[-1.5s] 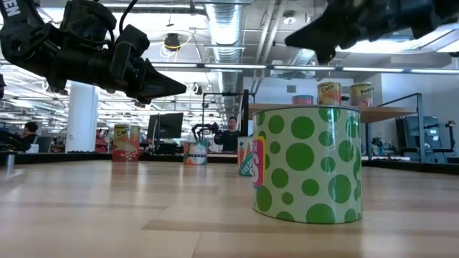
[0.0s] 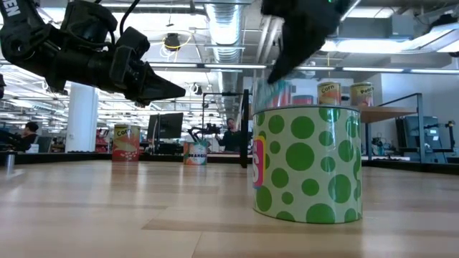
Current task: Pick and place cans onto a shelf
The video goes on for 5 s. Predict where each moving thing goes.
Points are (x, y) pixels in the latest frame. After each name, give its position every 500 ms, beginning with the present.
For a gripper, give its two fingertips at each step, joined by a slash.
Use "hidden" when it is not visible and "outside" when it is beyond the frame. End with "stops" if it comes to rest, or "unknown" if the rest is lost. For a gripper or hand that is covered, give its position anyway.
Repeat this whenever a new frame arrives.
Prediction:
robot's left gripper: (186, 93)/(186, 93) (186, 92)/(186, 92) (186, 92)/(186, 92) (186, 93)/(186, 93) (186, 93)/(186, 93) (186, 93)/(186, 93) (186, 93)/(186, 93) (186, 92)/(186, 92) (178, 82)/(178, 82) (151, 101)/(151, 101) (139, 106)/(141, 106)
robot's right gripper: (268, 82)/(268, 82) (264, 59)/(264, 59) (266, 90)/(266, 90) (265, 94)/(266, 94) (262, 94)/(265, 94) (265, 65)/(266, 66) (273, 55)/(273, 56) (292, 56)/(292, 57) (308, 63)/(307, 63) (328, 59)/(328, 59) (334, 57)/(333, 57)

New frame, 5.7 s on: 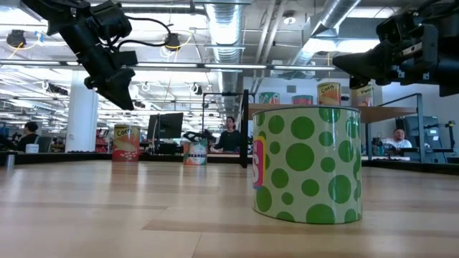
red and yellow corn can: (126, 143) (126, 143) (142, 136) (158, 130) (199, 133) (225, 143) stops
robot's left gripper: (126, 108)/(131, 110) (123, 127)/(126, 130) (124, 127)/(124, 127) (156, 102)/(156, 102) (199, 100)/(199, 100) (231, 113)/(231, 113) (231, 105)/(231, 104) (219, 71)/(219, 70) (186, 65)/(186, 64) (174, 77)/(174, 77) (174, 70)/(174, 70)
robot's right gripper: (334, 59)/(333, 59) (333, 61)/(332, 61) (333, 61)/(332, 61) (332, 62)/(331, 63) (332, 63)/(331, 64) (332, 64)/(331, 64) (332, 63)/(331, 64) (332, 63)/(331, 64) (331, 55)/(331, 56) (319, 41)/(318, 42) (286, 38)/(284, 45)

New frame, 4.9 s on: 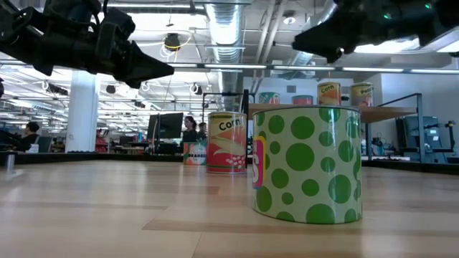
red and yellow corn can: (227, 143) (227, 143) (233, 143) (238, 143) (285, 95) (334, 79) (344, 86) (341, 90) stops
robot's left gripper: (174, 70)/(174, 70) (175, 69)/(175, 69) (173, 74)/(173, 74) (173, 77)/(173, 77) (172, 79)/(172, 79) (173, 78)/(173, 78) (173, 78)/(173, 78) (173, 78)/(173, 78) (173, 79)/(173, 79) (173, 79)/(173, 79) (172, 83)/(172, 83)
robot's right gripper: (295, 38)/(292, 45) (253, 68)/(252, 72) (235, 111)/(234, 110) (235, 118)/(234, 117) (292, 55)/(291, 55) (335, 48)/(336, 48) (333, 69)/(333, 69) (331, 74)/(331, 74) (330, 74)/(331, 74) (322, 59)/(327, 58) (308, 43)/(309, 43)

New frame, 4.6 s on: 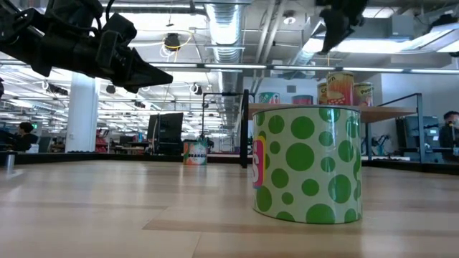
green polka-dot can: (307, 164) (307, 164) (307, 164) (307, 164) (307, 164) (304, 162) (298, 106) (294, 58) (292, 68) (299, 81) (306, 94)
robot's left gripper: (173, 79)/(173, 79) (174, 86)/(174, 86) (189, 98)/(189, 98) stops
robot's right gripper: (321, 52)/(325, 51) (306, 42)/(306, 43) (318, 72)/(317, 74) (330, 65)/(309, 76) (367, 97)/(318, 103) (337, 133)/(321, 133) (306, 62)/(305, 62) (298, 35)/(298, 35) (293, 70)/(293, 70) (301, 85)/(301, 85) (300, 86)/(302, 86)

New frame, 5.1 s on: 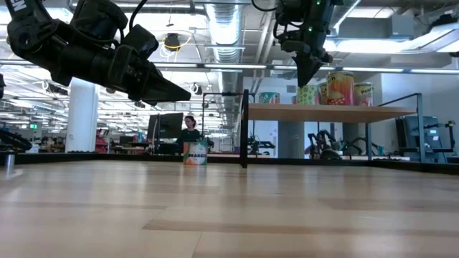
robot's left gripper: (191, 97)/(191, 97) (191, 97)/(191, 97) (191, 97)/(191, 97) (196, 96)/(196, 96) (184, 117)/(184, 117) (56, 49)/(50, 46) outside outside outside outside outside
robot's right gripper: (299, 86)/(301, 86) (300, 75)/(302, 76) (295, 44)/(296, 44) (304, 49)/(304, 49) (343, 46)/(342, 46) (347, 57)/(347, 58) stops

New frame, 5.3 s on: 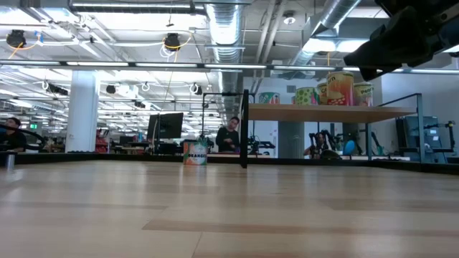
blue and yellow peaches can: hidden hidden hidden hidden (196, 100) (247, 120) (260, 134) (266, 140) stops
robot's left gripper: outside outside outside outside (144, 73)/(144, 73) (231, 98)/(231, 98) (255, 102)/(255, 102) (252, 103)/(253, 99) (241, 87)/(241, 87) (214, 71)/(214, 70) (194, 83)/(194, 83)
robot's right gripper: (348, 58)/(347, 59) (348, 59)/(347, 60) (348, 60)/(347, 60) (349, 60)/(348, 61) (348, 60)/(347, 60) (348, 60)/(347, 60) (349, 61)/(348, 62) (349, 61)/(348, 62) (356, 59)/(355, 59) (323, 64)/(322, 66) (310, 34)/(307, 42)

